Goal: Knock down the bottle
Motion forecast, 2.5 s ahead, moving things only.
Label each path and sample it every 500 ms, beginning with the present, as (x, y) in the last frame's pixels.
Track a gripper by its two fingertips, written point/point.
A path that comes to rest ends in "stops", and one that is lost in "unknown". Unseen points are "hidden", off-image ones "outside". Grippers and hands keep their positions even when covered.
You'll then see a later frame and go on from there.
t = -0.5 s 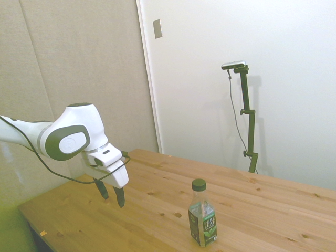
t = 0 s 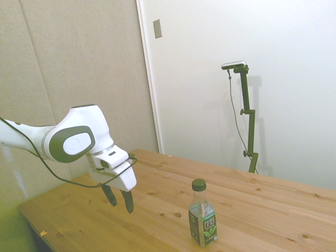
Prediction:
green tea bottle: (202, 216) (202, 216) (202, 216) (202, 216) (212, 211) (234, 212)
gripper: (132, 211)/(117, 204) (156, 216)/(144, 208) (174, 212)/(167, 208) (186, 199)/(186, 199) (218, 190)/(218, 190) (231, 183)/(231, 183)

